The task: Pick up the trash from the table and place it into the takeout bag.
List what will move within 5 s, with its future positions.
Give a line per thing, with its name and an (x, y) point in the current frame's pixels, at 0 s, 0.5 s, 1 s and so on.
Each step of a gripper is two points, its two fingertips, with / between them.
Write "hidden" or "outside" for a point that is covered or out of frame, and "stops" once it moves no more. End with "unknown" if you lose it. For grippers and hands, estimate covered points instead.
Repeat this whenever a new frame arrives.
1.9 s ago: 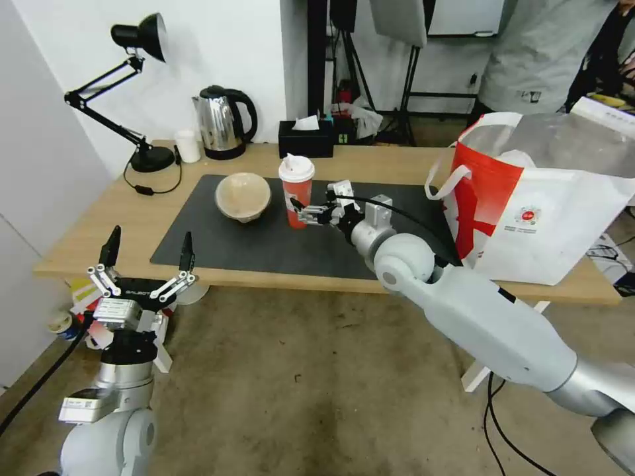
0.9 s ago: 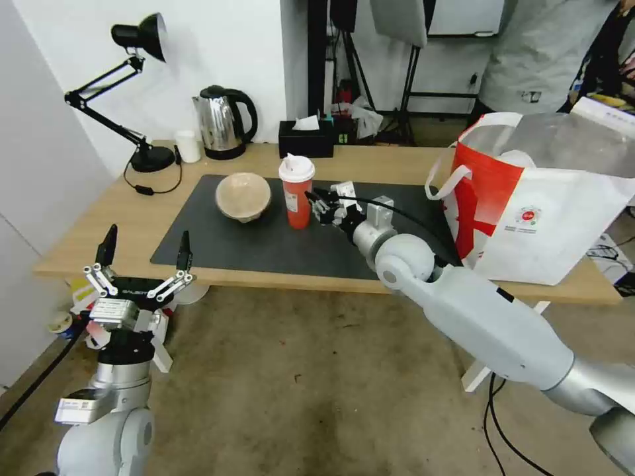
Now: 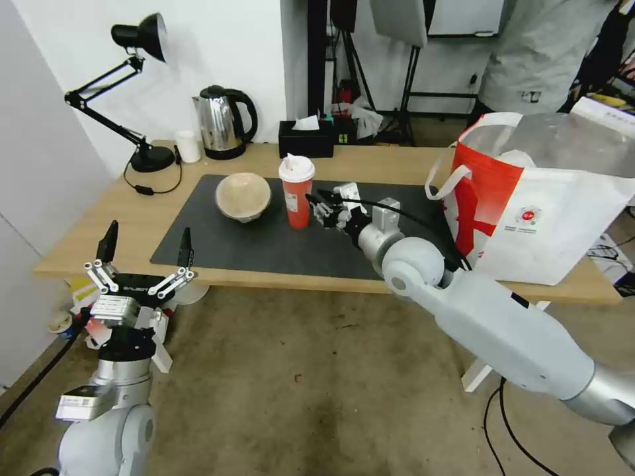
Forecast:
red paper cup with white lid: (297, 190) (297, 190) (297, 190) (297, 190) (298, 190) (299, 189) (300, 188) (308, 185) (317, 182) (331, 175) (354, 162)
robot's left gripper: (117, 225)/(185, 232) (123, 225)/(191, 232) (124, 225)/(192, 232) (125, 225)/(193, 232) (124, 225)/(192, 233) (123, 225)/(191, 233) (124, 224)/(192, 232) (124, 223)/(191, 230) (130, 222)/(197, 230) (139, 223)/(203, 232) (146, 223)/(209, 233)
robot's right gripper: (317, 193)/(308, 197) (330, 192)/(301, 203) (328, 190)/(294, 202) (320, 189)/(287, 201) (320, 182)/(287, 194) (318, 183)/(286, 194) (307, 185)/(289, 191) (302, 188)/(297, 190) (314, 183)/(312, 184) (325, 177)/(323, 178) (353, 164)/(351, 166)

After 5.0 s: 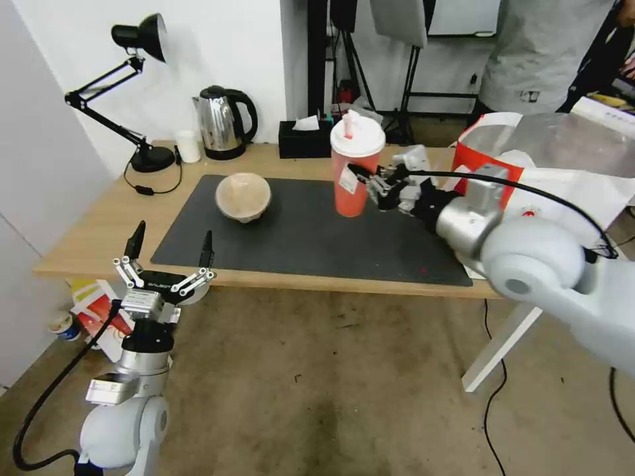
red paper cup with white lid: (354, 162) (383, 136) (416, 102) (462, 68) (495, 53) (510, 63) (525, 73) (537, 82) (527, 92) (472, 114) (457, 130)
robot's left gripper: (146, 223)/(209, 233) (158, 225)/(218, 235) (157, 227)/(217, 236) (156, 229)/(216, 238) (155, 227)/(215, 237) (141, 230)/(203, 238) (126, 232)/(190, 238) (122, 232)/(187, 239) stops
robot's right gripper: (353, 164)/(351, 166) (385, 157)/(382, 159) (411, 106)/(408, 108) (460, 69)/(456, 71) (495, 55)/(491, 57) (518, 58)/(514, 60) (531, 71)/(527, 73) (536, 84)/(532, 86) (544, 86)/(524, 95) (555, 88)/(501, 111) (555, 102)/(493, 126)

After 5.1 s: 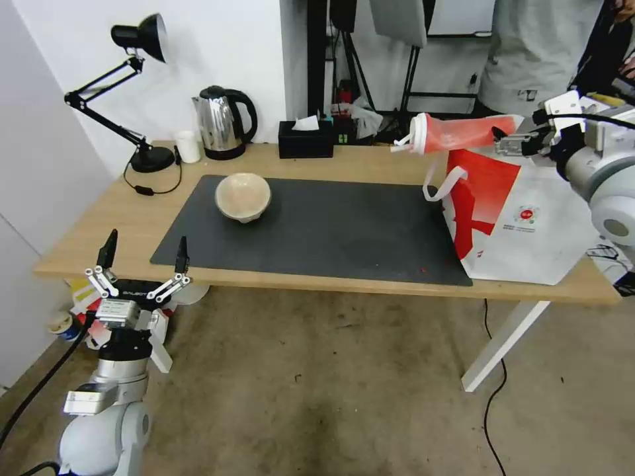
red paper cup with white lid: (456, 133) (457, 133) (417, 187) (358, 195) (345, 194) stops
robot's left gripper: (117, 232)/(183, 239) (118, 232)/(183, 239) (115, 230)/(181, 238) (112, 230)/(178, 237) (113, 229)/(179, 236) (120, 229)/(185, 237) (131, 228)/(196, 236) (132, 229)/(195, 235) (134, 231)/(196, 237) (135, 233)/(197, 239) (163, 228)/(222, 239)
robot's right gripper: (555, 103)/(493, 126) (556, 102)/(495, 124) (562, 121)/(502, 147) (566, 133)/(507, 159) (547, 87)/(482, 117) (509, 69)/(446, 102) (433, 123)/(383, 150) (403, 158)/(355, 177) (395, 186)/(350, 205) (383, 183)/(342, 206) (395, 183)/(358, 208)

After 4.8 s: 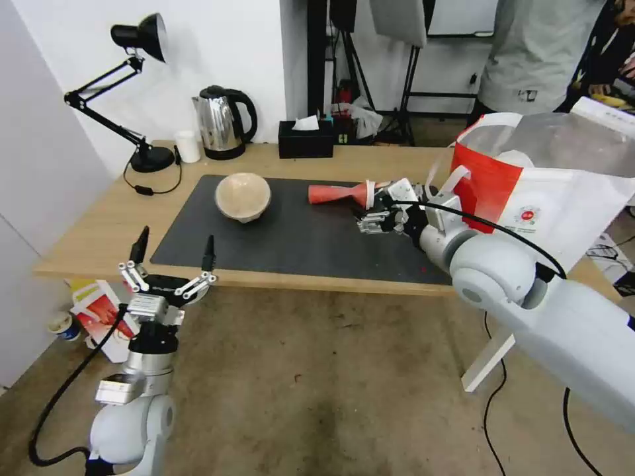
robot's left gripper: (146, 229)/(208, 238) (177, 228)/(236, 240) (182, 227)/(241, 240) (182, 227)/(241, 239) (178, 226)/(239, 239) (175, 226)/(236, 239) (170, 226)/(231, 238) (169, 227)/(231, 239) (165, 226)/(228, 239) stops
robot's right gripper: (389, 183)/(350, 207) (403, 181)/(366, 206) (387, 176)/(353, 203) (382, 168)/(349, 195) (375, 165)/(346, 194) (369, 167)/(342, 198) (371, 164)/(346, 196) (371, 161)/(346, 192) (361, 168)/(339, 199) (360, 175)/(340, 206) (363, 174)/(343, 205)

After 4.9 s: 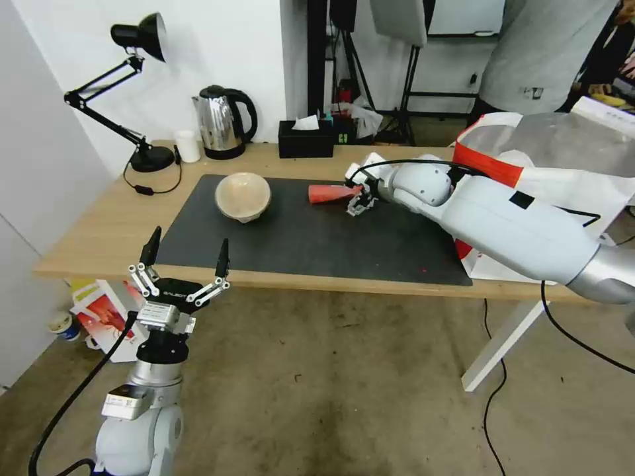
red paper cup with white lid: (345, 194) (345, 194) (345, 193) (345, 193) (345, 193) (346, 190) (348, 182) (355, 177) (357, 177) (363, 172) (374, 160)
robot's left gripper: (162, 229)/(225, 241) (156, 231)/(221, 243) (156, 231)/(220, 243) (151, 233)/(216, 244) (145, 233)/(211, 244) (140, 231)/(206, 242) (139, 228)/(206, 239) (142, 227)/(207, 238) (153, 228)/(216, 240) (149, 224)/(212, 235) (120, 226)/(187, 233)
robot's right gripper: (363, 175)/(343, 206) (359, 176)/(340, 206) (362, 180)/(344, 209) (363, 174)/(345, 203) (359, 174)/(343, 199) (349, 187)/(343, 196) (351, 182)/(350, 184) (358, 176)/(357, 178) (361, 180)/(359, 182) (365, 175)/(363, 177) (368, 170)/(366, 172)

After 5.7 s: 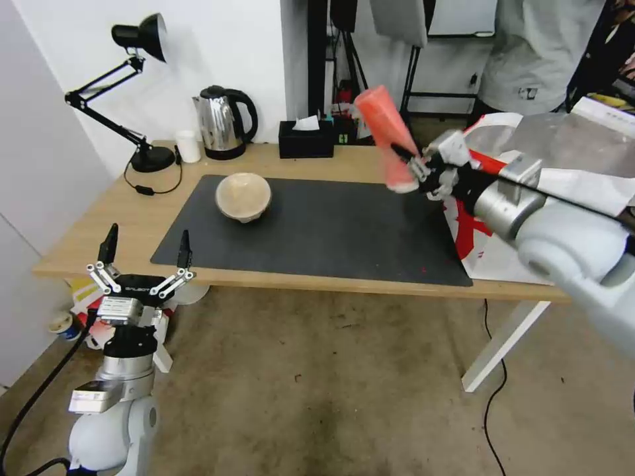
red paper cup with white lid: (392, 141) (446, 90) (509, 52) (549, 57) (554, 79) (534, 125) (522, 152) stops
robot's right gripper: (396, 146)/(393, 148) (451, 96)/(448, 97) (515, 55)/(512, 57) (553, 62)/(550, 63) (561, 80)/(556, 82) (581, 83)/(538, 101) (586, 80)/(526, 104) (552, 46)/(485, 70) (538, 72)/(461, 93) (532, 134)/(453, 146) (469, 187)/(398, 194)

